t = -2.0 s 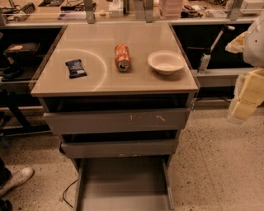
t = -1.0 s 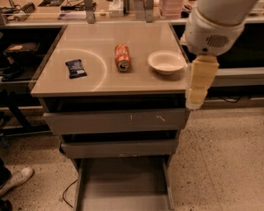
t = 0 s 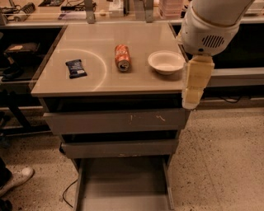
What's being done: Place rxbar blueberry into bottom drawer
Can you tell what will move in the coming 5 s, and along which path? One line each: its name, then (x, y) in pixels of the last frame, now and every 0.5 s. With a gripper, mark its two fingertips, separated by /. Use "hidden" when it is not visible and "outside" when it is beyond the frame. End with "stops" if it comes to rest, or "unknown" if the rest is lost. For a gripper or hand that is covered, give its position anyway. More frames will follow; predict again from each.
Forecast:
robot gripper with yellow fingers: (189, 106)/(178, 40) (171, 91)/(165, 29) (141, 70)/(138, 20) (136, 68)/(134, 19) (116, 57)/(116, 13) (100, 50)/(101, 9) (94, 50)/(92, 11) (83, 54)/(80, 19) (78, 61)/(75, 28) (78, 68)/(74, 37) (80, 72)/(77, 44)

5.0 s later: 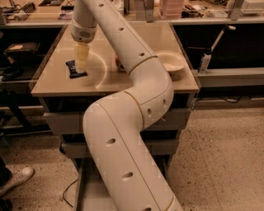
robot gripper with yellow fingers: (80, 72)/(77, 44) (81, 76)/(77, 49) (81, 80)/(77, 53) (82, 82)/(77, 56) (82, 83)/(78, 59) (82, 83)/(78, 62) (81, 80)/(78, 68) (81, 80)/(78, 69) (81, 80)/(78, 69) (80, 77)/(77, 66) (79, 73)/(76, 63)

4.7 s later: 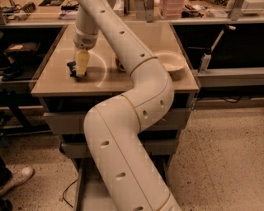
dark blue rxbar blueberry: (77, 69) (76, 66) (76, 64) (85, 53) (98, 39) (108, 28) (112, 32) (119, 37) (123, 47) (124, 61) (124, 90)
robot gripper with yellow fingers: (80, 75)/(77, 65) (78, 72)/(76, 62) (78, 70)/(76, 60) (86, 59)/(84, 49) (98, 45)/(97, 36) (108, 36)/(107, 26) (111, 39)/(111, 29) (116, 45)/(117, 34) (120, 55)/(121, 45) (120, 69)/(121, 59) (119, 97)/(120, 88)

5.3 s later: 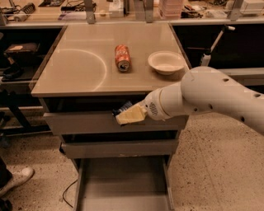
dark blue rxbar blueberry: (125, 113) (124, 118) (119, 134) (118, 147) (117, 153) (117, 156) (119, 160) (119, 169) (118, 173) (123, 179) (125, 185)
robot gripper with yellow fingers: (118, 120)/(121, 112) (117, 125)/(120, 117) (113, 140)/(115, 133) (112, 151)/(114, 147) (110, 156)/(113, 154) (111, 158)/(113, 157) (113, 161)/(115, 162) (113, 169)/(116, 171) (113, 173)/(115, 175) (117, 178)/(120, 182) (120, 182)/(123, 187)

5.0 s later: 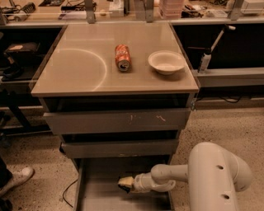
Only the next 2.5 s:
dark blue rxbar blueberry: (125, 185) (125, 187) (125, 188) (126, 189) (126, 191) (125, 192)
robot gripper with yellow fingers: (120, 182)/(123, 187) (119, 184)/(122, 189) (119, 185)/(123, 190) (120, 185)/(124, 191) (118, 183)/(132, 195) (116, 181)/(140, 198)

